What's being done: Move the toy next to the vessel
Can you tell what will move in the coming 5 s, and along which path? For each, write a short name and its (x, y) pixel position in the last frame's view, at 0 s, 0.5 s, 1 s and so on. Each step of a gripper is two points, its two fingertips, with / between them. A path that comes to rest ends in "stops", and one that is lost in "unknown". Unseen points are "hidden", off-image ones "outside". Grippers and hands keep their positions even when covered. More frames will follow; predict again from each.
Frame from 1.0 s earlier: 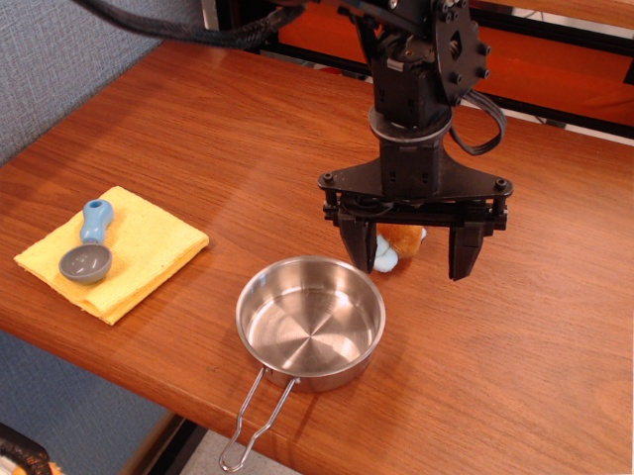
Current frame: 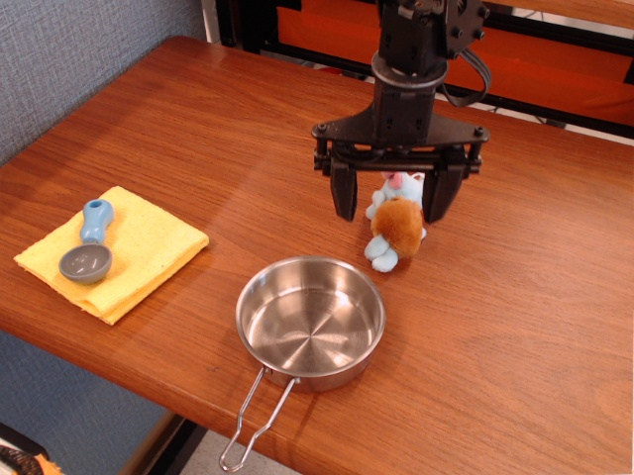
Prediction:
blue and brown plush elephant: (399, 215) (399, 215) (399, 215) (414, 211) (436, 184) (475, 264) (478, 364) (479, 377) (474, 376) stops
black robot gripper: (347, 220)/(431, 223) (352, 221)/(428, 222) (364, 238)/(436, 238) (381, 239)/(438, 242) (405, 207)/(455, 213) (437, 288)/(497, 294) (440, 384)/(502, 394) (440, 393)/(507, 407) (424, 382)/(517, 394) (425, 289)/(526, 293) (359, 228)/(447, 230)

